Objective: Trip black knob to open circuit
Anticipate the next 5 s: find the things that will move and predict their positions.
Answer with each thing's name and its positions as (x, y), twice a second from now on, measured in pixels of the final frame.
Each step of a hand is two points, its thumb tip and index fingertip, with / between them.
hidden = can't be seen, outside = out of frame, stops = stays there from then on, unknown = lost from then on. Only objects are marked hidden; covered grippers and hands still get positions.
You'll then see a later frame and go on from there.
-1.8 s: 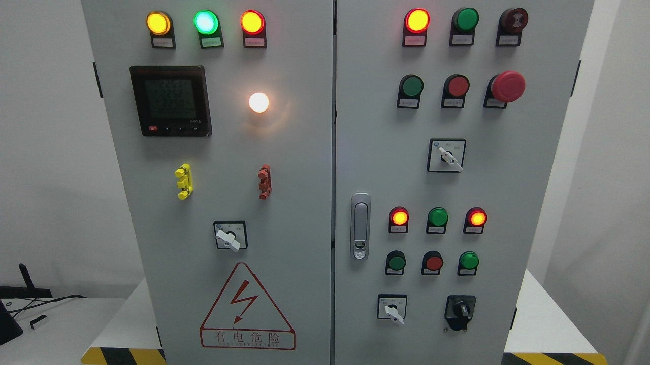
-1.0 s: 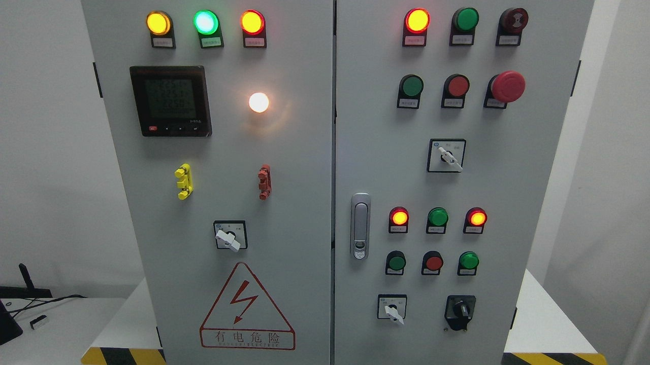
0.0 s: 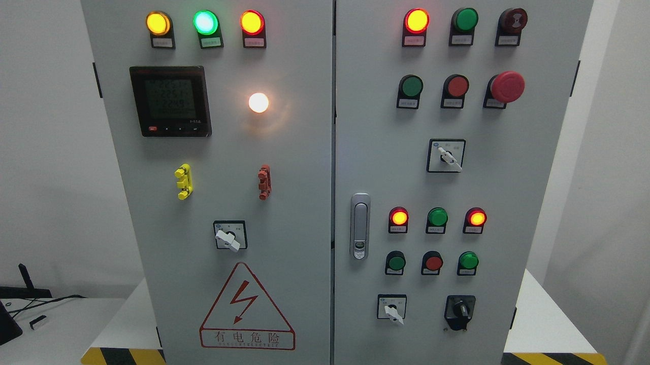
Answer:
grey robot hand: outside outside outside outside (531, 343)/(541, 344) (519, 337)/(527, 337) (506, 334)/(513, 331) (495, 334)/(500, 329) (487, 332)/(491, 327) (481, 331)/(484, 325) (475, 329)/(478, 323)

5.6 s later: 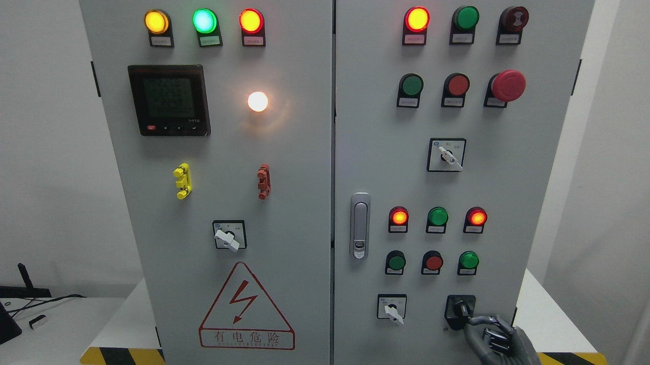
grey robot hand: (468, 327)/(470, 320) (465, 326)/(468, 319) (462, 326)/(465, 318) (458, 327)/(463, 319) (454, 328)/(458, 320) (450, 329)/(454, 322) (449, 329)/(453, 322) (452, 328)/(457, 321) (454, 330)/(459, 323) (457, 335)/(461, 328) outside

